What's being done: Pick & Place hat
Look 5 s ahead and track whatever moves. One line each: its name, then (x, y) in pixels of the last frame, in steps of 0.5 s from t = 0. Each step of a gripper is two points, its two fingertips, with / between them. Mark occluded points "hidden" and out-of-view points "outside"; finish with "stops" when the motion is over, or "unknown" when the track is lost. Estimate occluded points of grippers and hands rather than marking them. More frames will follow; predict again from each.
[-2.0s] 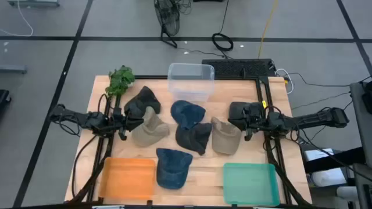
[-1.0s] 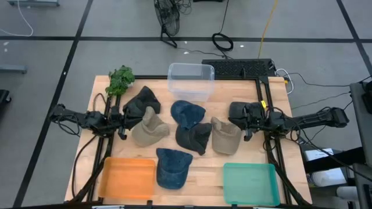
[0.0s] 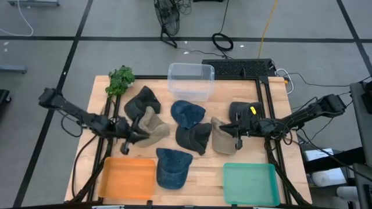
blue denim cap: (173, 168) (173, 168) (173, 168) (173, 168) (174, 167) (184, 164) (201, 157) (203, 151) (203, 150) (203, 152) (218, 161)
robot's left gripper: (152, 138)/(151, 141) (175, 156)/(173, 166) (175, 162)/(172, 175) (169, 164)/(168, 176) (169, 167)/(169, 168) (179, 170)/(179, 170) (197, 153)/(197, 153) (198, 151)/(198, 151) (196, 154)/(196, 154) (196, 153)/(196, 153) (195, 152)/(195, 157)
robot's right gripper: (219, 127)/(219, 127) (219, 128)/(219, 128) (219, 128)/(219, 128) (219, 128)/(219, 128) (219, 128)/(219, 128) (222, 143)/(222, 143) (217, 158)/(217, 157) (202, 155)/(202, 148) (200, 154)/(199, 148) (200, 153)/(200, 152) (216, 160)/(216, 160)

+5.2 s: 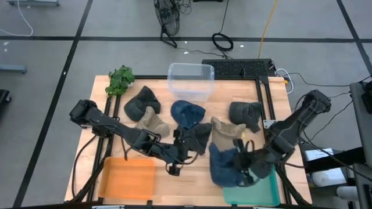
blue denim cap: (226, 166) (243, 182) (250, 187) (249, 183) stops
robot's left gripper: (193, 150)/(192, 156) (186, 146)/(186, 152) (186, 146)/(186, 152) (186, 146)/(186, 152) (186, 144)/(186, 150) (187, 144)/(188, 150) (187, 145)/(187, 151) (188, 145)/(188, 151) (186, 143)/(186, 149) (185, 139)/(185, 145) (186, 134)/(186, 139)
robot's right gripper: (227, 167)/(227, 167) (246, 184)/(246, 184) (250, 186)/(250, 186) (250, 184)/(250, 184) (252, 187)/(251, 183) (253, 187)/(251, 182) (246, 192)/(245, 187) (235, 187)/(234, 183) (211, 146)/(212, 142) (213, 136)/(214, 133) (202, 140)/(203, 136)

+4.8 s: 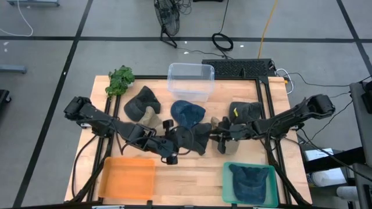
dark grey cap: (194, 138) (194, 138) (194, 138) (194, 138) (194, 138) (194, 137) (194, 137) (191, 156) (185, 171) (186, 175) (188, 176)
robot's left gripper: (186, 137)/(186, 143) (184, 131)/(185, 136) (183, 130)/(183, 136) (166, 127)/(166, 133) (165, 126)/(164, 132) (165, 126)/(164, 132) (165, 126)/(165, 132) (165, 126)/(165, 132) (165, 125)/(165, 131) (171, 130)/(171, 135) (176, 144)/(174, 150)
robot's right gripper: (207, 137)/(207, 134) (202, 142)/(203, 139) (201, 149)/(202, 146) (197, 143)/(197, 140) (191, 141)/(193, 136) (191, 140)/(194, 134) (192, 140)/(193, 139) (194, 156)/(194, 156) (192, 174)/(192, 174) (193, 180)/(192, 179) (194, 176)/(190, 170)

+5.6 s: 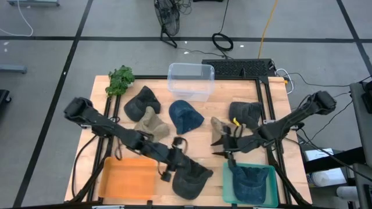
dark grey cap: (191, 178) (191, 178) (191, 177) (192, 176) (193, 174) (194, 172) (194, 168) (154, 170) (130, 176) (126, 181) (128, 181)
robot's left gripper: (191, 164)/(189, 170) (191, 177)/(189, 182) (188, 176)/(186, 181) (192, 170)/(189, 178) (191, 166)/(188, 177) (190, 169)/(189, 173) (188, 169)/(188, 169) (149, 170)/(149, 170) (123, 177)/(123, 177) (122, 184)/(122, 184) (123, 179)/(123, 179)

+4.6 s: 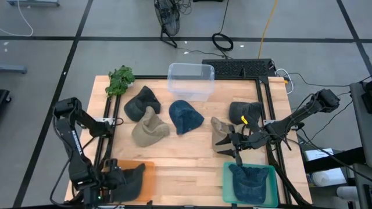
robot's left gripper: (122, 182)/(122, 183) (123, 178)/(123, 179) (116, 184)/(116, 191) (126, 188)/(126, 193) (142, 164)/(142, 168) (143, 156)/(144, 159) (149, 143)/(150, 146) (148, 129)/(147, 135) (145, 123)/(144, 131) (143, 126)/(142, 130) (148, 133)/(148, 133)

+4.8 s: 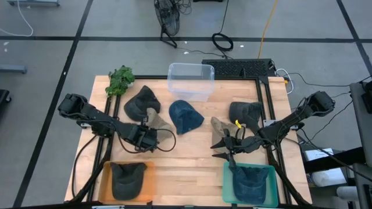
beige cap: (153, 129) (158, 132) (184, 143) (189, 153) (192, 152) stops
robot's left gripper: (146, 130)/(146, 131) (152, 135)/(152, 136) (178, 145)/(178, 146) (182, 156)/(182, 156) (186, 151)/(187, 153) (186, 151)/(187, 156) (190, 148)/(190, 153) (199, 144)/(199, 149) (186, 131)/(186, 136) (161, 116)/(161, 120) (159, 125)/(159, 130)
robot's right gripper: (212, 155)/(211, 149) (212, 155)/(211, 149) (212, 156)/(211, 149) (212, 156)/(211, 149) (212, 156)/(211, 149) (212, 156)/(211, 149) (211, 155)/(209, 148) (207, 157)/(206, 150) (206, 154)/(205, 147) (195, 148)/(196, 141) (186, 168)/(186, 160)

